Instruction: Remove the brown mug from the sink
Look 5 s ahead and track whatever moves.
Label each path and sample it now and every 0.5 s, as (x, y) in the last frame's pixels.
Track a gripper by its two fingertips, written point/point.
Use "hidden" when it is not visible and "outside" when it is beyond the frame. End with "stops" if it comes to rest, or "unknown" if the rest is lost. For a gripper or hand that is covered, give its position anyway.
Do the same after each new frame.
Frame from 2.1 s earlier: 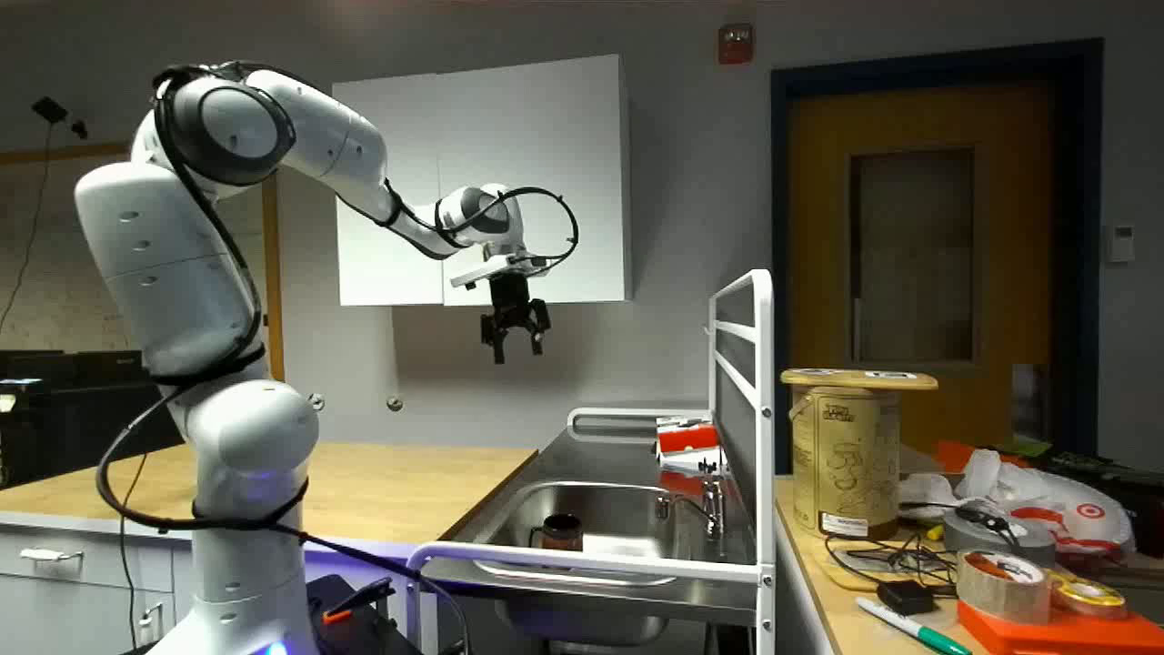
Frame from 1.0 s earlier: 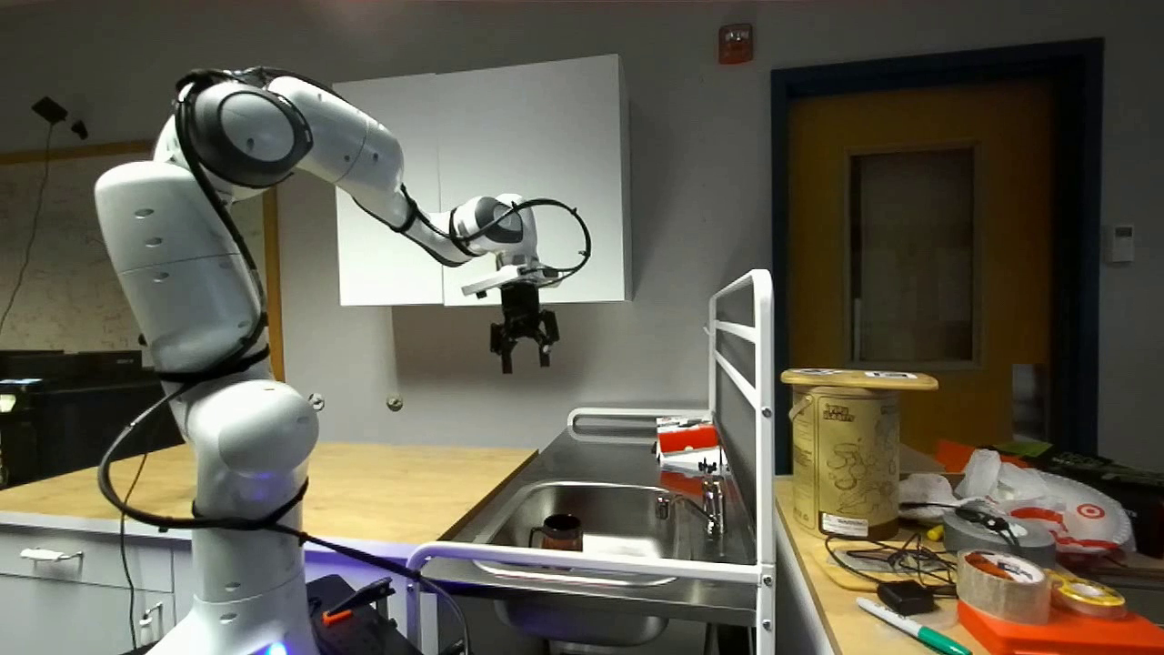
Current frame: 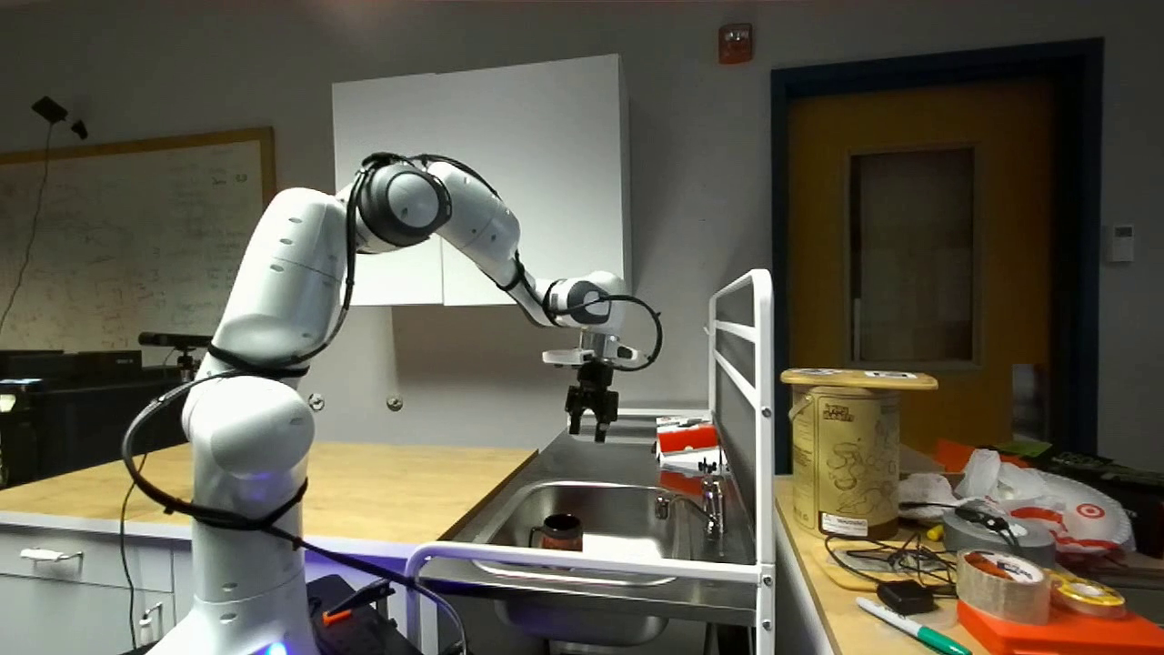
gripper: (600, 440)/(575, 434) (597, 473)/(577, 466) (578, 505)/(560, 497) (574, 529)/(558, 519) (575, 531)/(561, 519) (576, 525)/(563, 512) (574, 508)/(561, 495) (572, 517)/(561, 503) (570, 517)/(560, 503) (557, 517)/(553, 500) (557, 517)/(556, 500)

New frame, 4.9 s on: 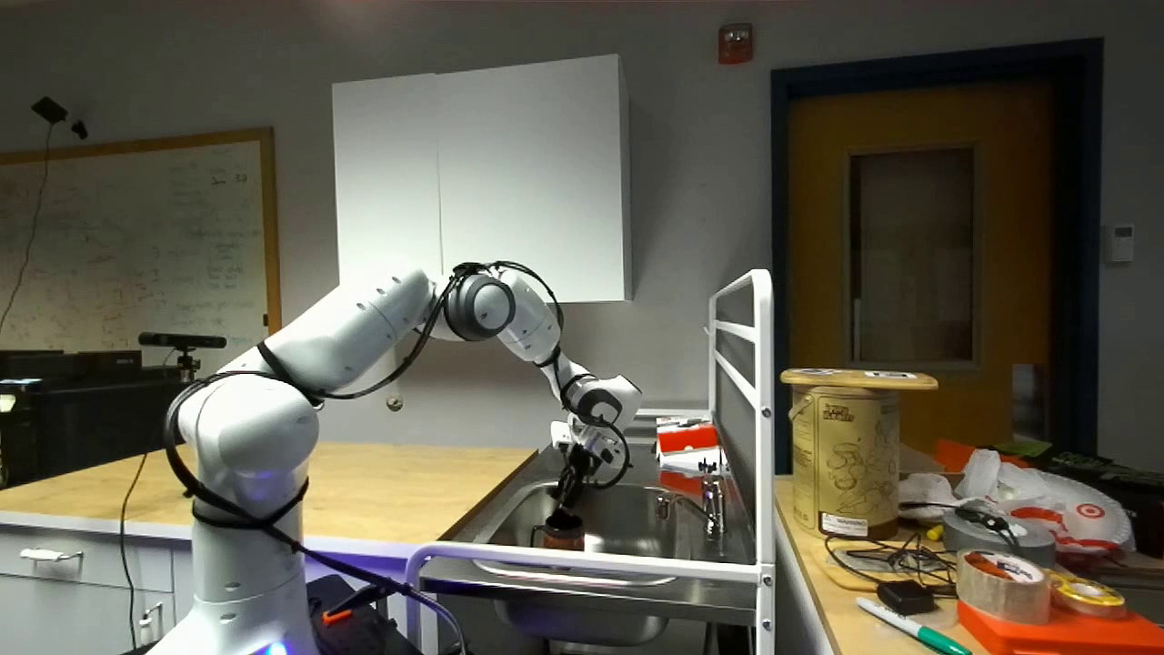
brown mug: (560, 539) (560, 539) (564, 539) (564, 541) (569, 544) (572, 535) (577, 520) (567, 469) (560, 404) (573, 406) (586, 428)
gripper: (557, 517)/(555, 500) (561, 516)/(561, 501) (571, 547)/(573, 533) (576, 550)/(577, 543) (574, 542)/(574, 541) (578, 533)/(578, 531) (581, 512)/(581, 511) (569, 462)/(569, 461) (559, 399)/(558, 398) (566, 398)/(564, 398) (575, 423)/(573, 422)

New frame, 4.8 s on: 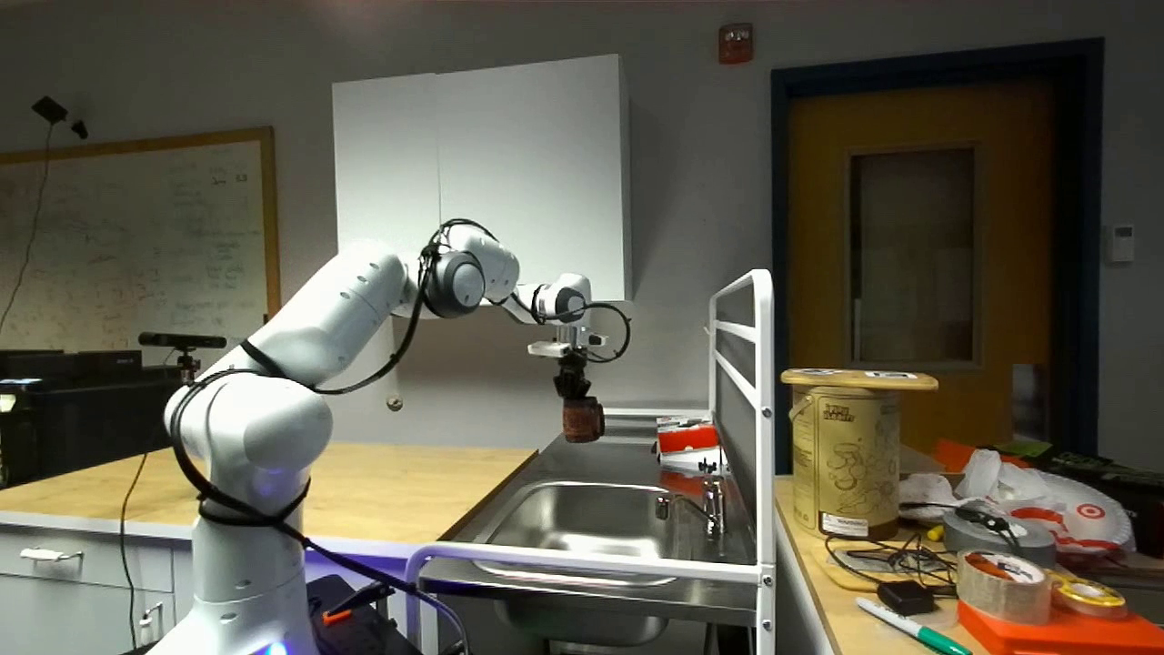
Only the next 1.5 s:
brown mug: (582, 420) (591, 438) (594, 456) (595, 458)
gripper: (572, 414)/(569, 414) (580, 433)/(577, 433) (581, 450)/(578, 449) (590, 445)/(571, 442)

